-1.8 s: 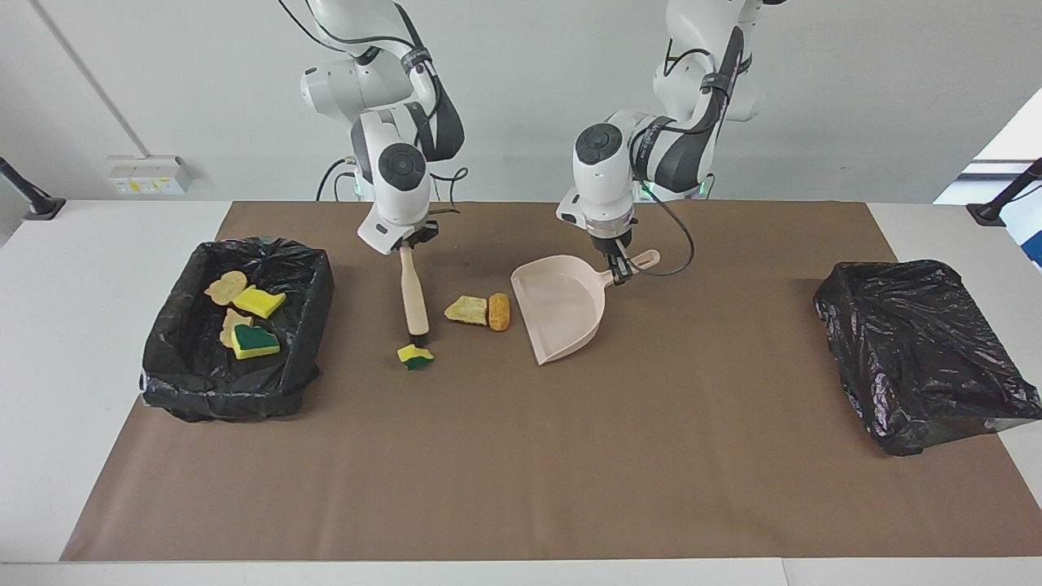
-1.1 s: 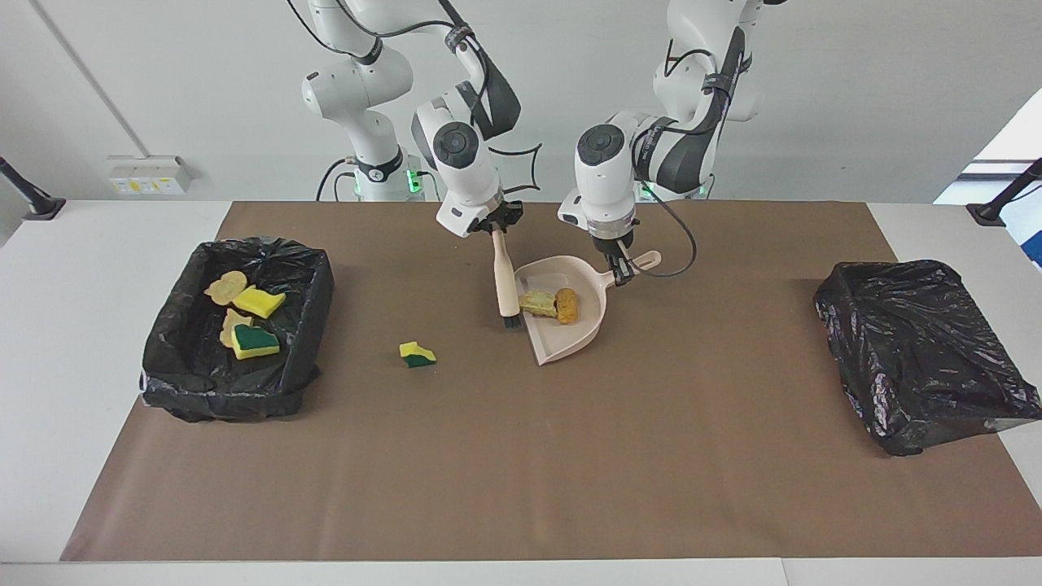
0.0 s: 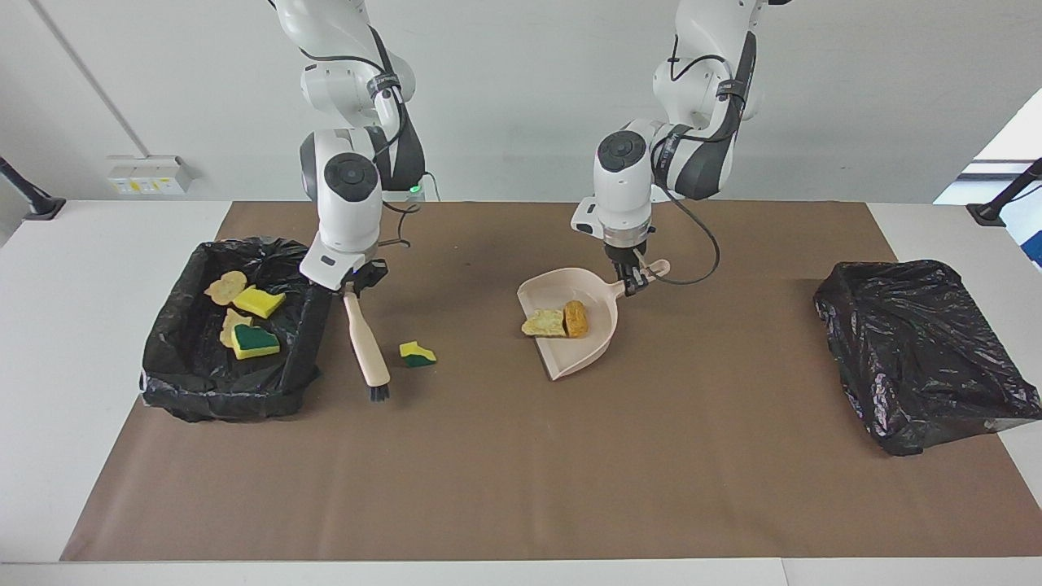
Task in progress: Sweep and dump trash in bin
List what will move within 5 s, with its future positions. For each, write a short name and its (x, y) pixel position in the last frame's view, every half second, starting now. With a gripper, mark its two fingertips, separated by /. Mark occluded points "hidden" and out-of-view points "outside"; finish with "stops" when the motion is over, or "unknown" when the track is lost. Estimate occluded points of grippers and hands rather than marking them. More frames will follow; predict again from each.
wooden-handled brush: (365, 343) (426, 332) (493, 305) (526, 288) (516, 285) (477, 244) (510, 241) (519, 241) (522, 244) stops
pale pink dustpan: (573, 317) (571, 322) (571, 322) (571, 321) (571, 319) (606, 310) (727, 300) (816, 299) (891, 317) (927, 321) (955, 318)
yellow-green sponge piece: (417, 355) (452, 340) (515, 318) (549, 306) (544, 309) (580, 298) (696, 284) (782, 283) (851, 300) (887, 304) (916, 303)
pale yellow pastry piece: (544, 324) (545, 330) (559, 326) (565, 324) (563, 324) (596, 314) (718, 303) (811, 304) (886, 320) (922, 324) (949, 322)
orange-brown nugget: (575, 319) (575, 324) (590, 323) (598, 322) (597, 321) (634, 316) (758, 302) (850, 301) (925, 317) (963, 321) (992, 318)
robot's left gripper: (623, 283)/(629, 294) (619, 286)/(627, 296) (619, 285)/(627, 295) (620, 284)/(627, 295) (622, 285)/(628, 296) (659, 282)/(665, 294) (795, 265)/(805, 277) (886, 260)/(899, 272) (970, 279)/(986, 291) (1014, 277)/(1030, 289) outside
robot's right gripper: (342, 297)/(355, 294) (407, 284)/(419, 280) (497, 255)/(508, 252) (514, 243)/(525, 240) (482, 235)/(494, 234) (467, 197)/(479, 198) (509, 194)/(520, 195) (517, 196)/(527, 196) (520, 202)/(531, 203) (521, 209)/(531, 209) (518, 213)/(529, 214)

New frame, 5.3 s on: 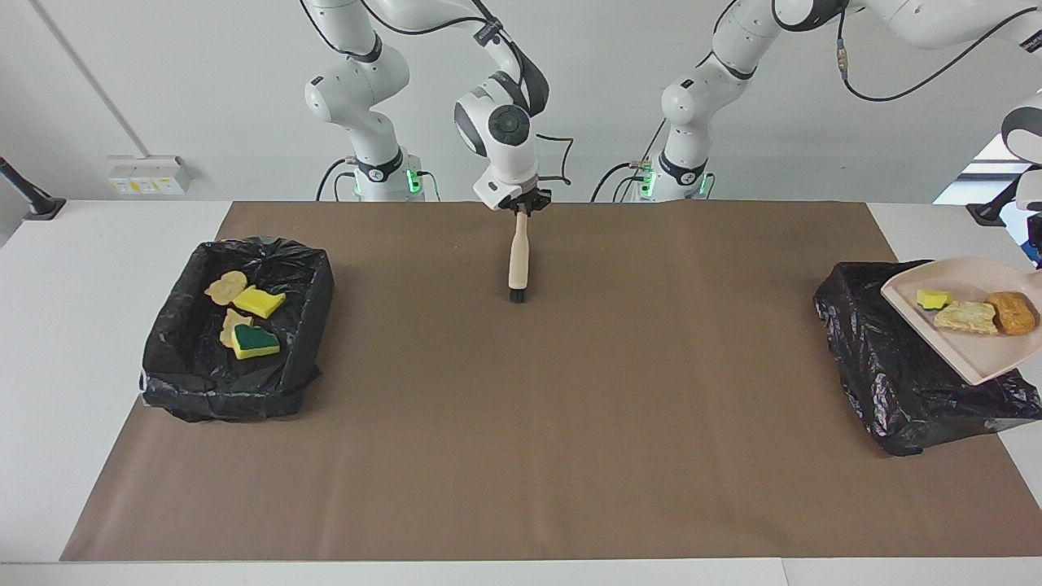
pale pink dustpan: (974, 314) (980, 307) (996, 292) (995, 283) (923, 314) (811, 353) (687, 380) (580, 397) (549, 418) stops
yellow-green sponge piece: (935, 300) (926, 298) (909, 302) (912, 304) hidden (912, 304) stops
pale yellow pastry piece: (966, 317) (945, 324) (917, 343) (909, 350) stops
orange-brown nugget: (1011, 313) (990, 316) (934, 317) (873, 308) (869, 311) hidden (869, 311) stops
robot's left gripper: outside outside outside outside (953, 281)/(968, 295) (775, 316)/(790, 326) (638, 319)/(654, 324) (575, 328)/(592, 329) (535, 355)/(551, 356) (528, 354)/(550, 354) (535, 344)/(583, 343)
robot's right gripper: (518, 214)/(528, 214) (507, 215)/(541, 215) (481, 234)/(522, 236) (430, 241)/(474, 243) (371, 236)/(421, 239) (312, 213)/(367, 219) (238, 195)/(296, 200) (228, 192)/(285, 199) stops

